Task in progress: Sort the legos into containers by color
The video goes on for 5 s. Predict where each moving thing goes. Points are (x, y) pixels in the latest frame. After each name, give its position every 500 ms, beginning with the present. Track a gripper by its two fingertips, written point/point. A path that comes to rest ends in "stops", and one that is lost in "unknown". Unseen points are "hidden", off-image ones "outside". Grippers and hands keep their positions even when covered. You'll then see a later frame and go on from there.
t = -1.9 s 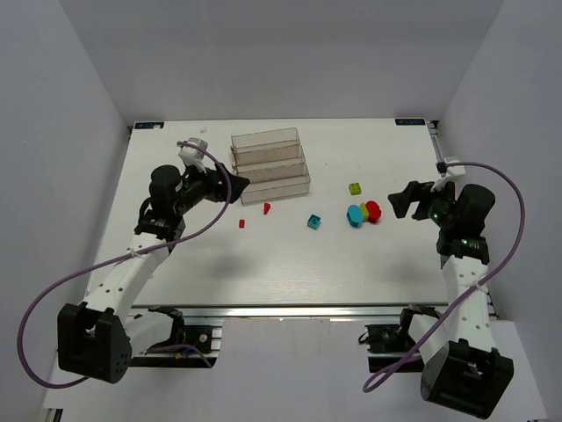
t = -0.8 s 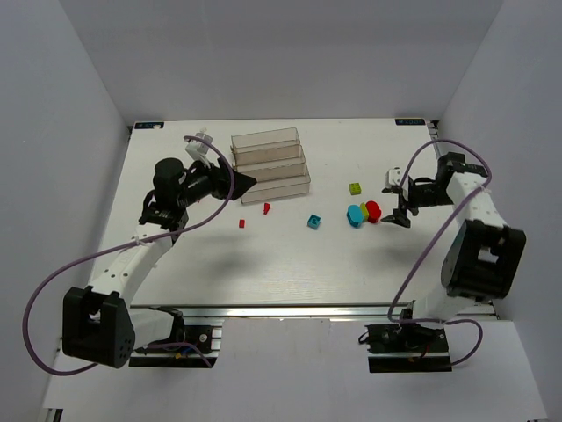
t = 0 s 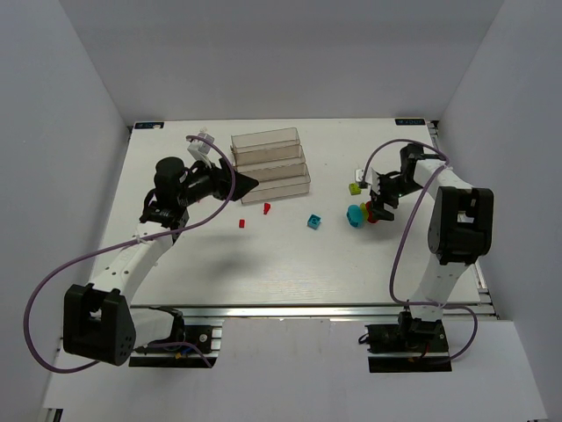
rounded teal lego: (355, 215) (355, 216) (355, 218) (356, 219) (349, 209) (336, 199) (331, 196) (330, 196) (317, 190) (292, 155) (277, 139)
lime green square lego: (364, 212) (364, 212) (364, 213) (364, 213) (358, 207) (347, 197) (343, 194) (342, 195) (349, 194) (353, 194) (356, 192)
robot's left gripper: (242, 177)/(258, 181) (243, 177)/(258, 182) (243, 178)/(258, 182) (245, 178)/(259, 182) (276, 197)/(285, 199) (314, 201)/(328, 198) (329, 197)/(337, 196) (328, 196)/(335, 195) (316, 188)/(323, 187) (283, 161)/(293, 160) (271, 134)/(278, 140)
robot's right gripper: (371, 219)/(370, 196) (372, 223)/(371, 201) (370, 222)/(368, 203) (370, 221)/(369, 205) (365, 214)/(370, 196) (343, 209)/(354, 192) (342, 210)/(354, 193) (342, 210)/(354, 194) (351, 204)/(365, 190) (355, 204)/(369, 189) (356, 203)/(370, 189)

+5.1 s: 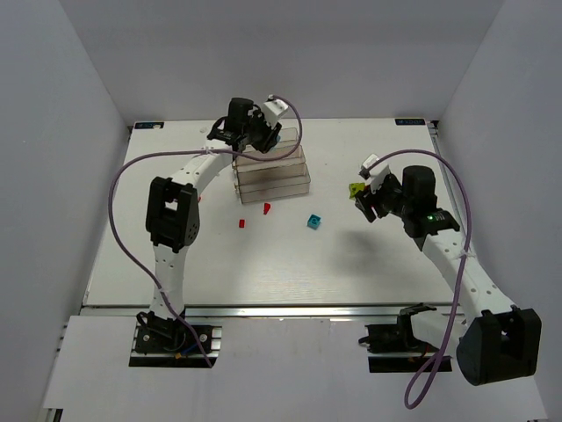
lime green square lego: (357, 191) (357, 192) (354, 194) (341, 209) (333, 216) (331, 215) (330, 212) (329, 211) (329, 211) (326, 207) (310, 197)
rounded red lego: hidden (365, 193) (364, 194) (351, 209) (342, 217) (340, 215) (339, 211) (339, 210) (339, 209) (341, 205) (348, 199)
robot's left gripper: (269, 135)/(276, 142) (262, 129)/(269, 137) (254, 127)/(270, 145) (289, 140)/(291, 141) (304, 204)/(315, 202) (316, 211)/(327, 209) (323, 207)/(334, 206) (326, 210)/(334, 209) (330, 209)/(335, 208) (328, 202)/(333, 202) (315, 203)/(320, 202)
robot's right gripper: (356, 203)/(371, 188) (356, 204)/(370, 190) (355, 206)/(369, 191) (343, 225)/(349, 205) (335, 226)/(339, 206) (333, 225)/(340, 206) (331, 222)/(338, 203) (330, 222)/(338, 204) (331, 220)/(340, 202) (332, 215)/(341, 196) (343, 209)/(353, 191)

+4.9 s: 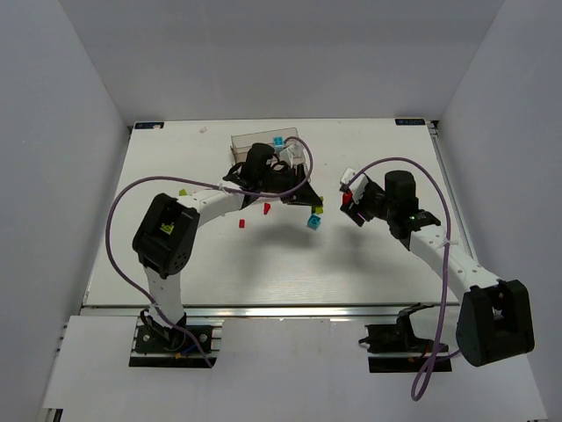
lime green square lego: (317, 205) (285, 171) hidden hidden (272, 167) stops
rounded red lego: (348, 199) (348, 200) (347, 200) (346, 202) (343, 205) (307, 181) (288, 171) (285, 176) (280, 180) stops
robot's left gripper: (317, 204)/(322, 203) (282, 173)/(291, 175) (267, 153)/(274, 160) (265, 150)/(270, 158) (257, 143)/(270, 161) (225, 153)/(245, 155) (184, 185)/(211, 177) (187, 193)/(214, 183) (195, 195)/(215, 187) (192, 198)/(214, 190) (191, 201)/(209, 194)
robot's right gripper: (343, 209)/(353, 191) (343, 209)/(354, 191) (342, 208)/(352, 191) (341, 211)/(351, 193) (339, 215)/(348, 196) (301, 183)/(307, 166) (280, 173)/(296, 166) (280, 178)/(297, 174) (285, 178)/(292, 175) (310, 200)/(321, 179) (324, 197)/(333, 181)

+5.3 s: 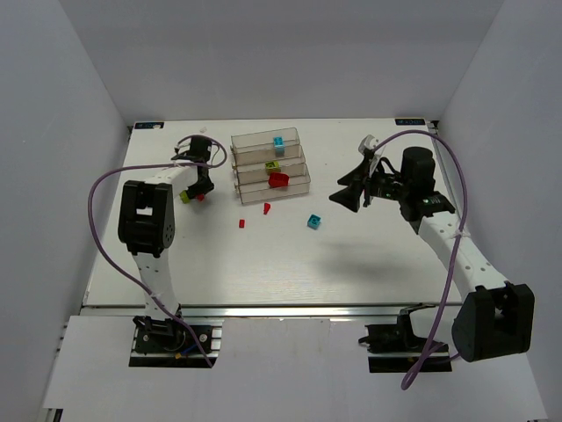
small red lego: (200, 196) (208, 193) (245, 176) (261, 186) (268, 192) hidden hidden hidden hidden (270, 193) (270, 193)
red wedge lego: (267, 208) (267, 208) (267, 208) (267, 208) (267, 208) hidden hidden hidden hidden hidden (290, 179)
robot's left gripper: (194, 197)/(203, 193) (205, 193)/(210, 191) (246, 173)/(250, 173) (255, 174)/(267, 174) (209, 191)/(229, 188) (172, 196)/(199, 188) (171, 195)/(198, 187) (173, 195)/(200, 187) (177, 195)/(204, 188) (209, 210)/(231, 208) (225, 220)/(248, 217)
robot's right gripper: (329, 195)/(337, 181) (335, 192)/(340, 183) (334, 193)/(337, 187) (329, 209)/(336, 193) (302, 214)/(294, 198) (272, 217)/(261, 210) (273, 216)/(262, 210) (269, 212)/(261, 208) (268, 213)/(266, 212) (262, 191)/(262, 188) (286, 175)/(286, 172)

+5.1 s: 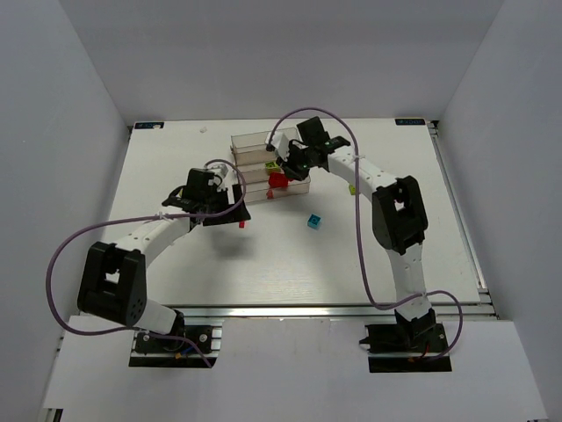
tiny red rectangular lego: (241, 223) (241, 223) (241, 223) (244, 221) (249, 217) hidden hidden (278, 193) stops
robot's left gripper: (226, 220)/(250, 217) (231, 222)/(253, 221) (235, 222)/(248, 223) (242, 221)/(244, 221) (259, 187)/(262, 187) (269, 173)/(272, 173) (260, 172)/(277, 174) (239, 180)/(250, 180) (170, 207)/(200, 197) (167, 210)/(196, 199) (166, 210)/(196, 199)
robot's right gripper: (285, 178)/(287, 174) (300, 168)/(300, 167) (332, 164)/(332, 164) (344, 164)/(344, 164) (340, 173)/(352, 162) (349, 172)/(352, 170) (336, 200)/(345, 184) (333, 228)/(330, 204) (307, 231)/(311, 210) (311, 230)/(319, 215) (311, 224)/(315, 217)

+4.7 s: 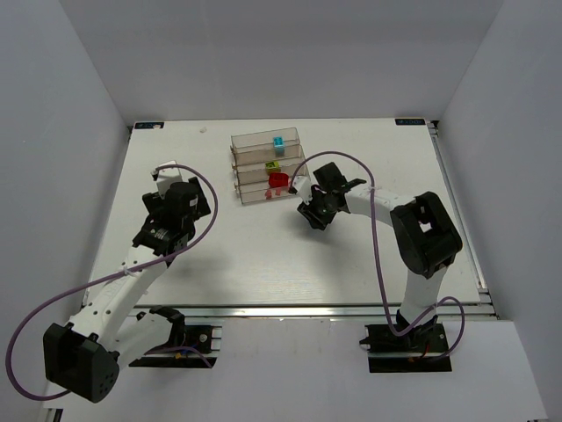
small lime green lego: hidden hidden hidden hidden hidden hidden hidden (188, 196) (205, 171) hidden (244, 165)
robot's left gripper: (167, 210)/(196, 199) (167, 211)/(196, 200) (163, 221)/(191, 208) (164, 225)/(191, 212) (166, 230)/(192, 217) (170, 219)/(195, 206) (174, 206)/(192, 198) (178, 199)/(193, 193) (192, 182)/(199, 179) (248, 149)/(253, 150) (262, 145)/(268, 151)
robot's right gripper: (313, 226)/(318, 218) (302, 200)/(306, 192) (283, 135)/(291, 130) (285, 130)/(293, 127) (283, 135)/(292, 131) (280, 136)/(293, 131) (290, 148)/(299, 140) (327, 186)/(340, 171) (353, 173)/(355, 172) (367, 174)/(367, 174) (369, 177)/(376, 174)

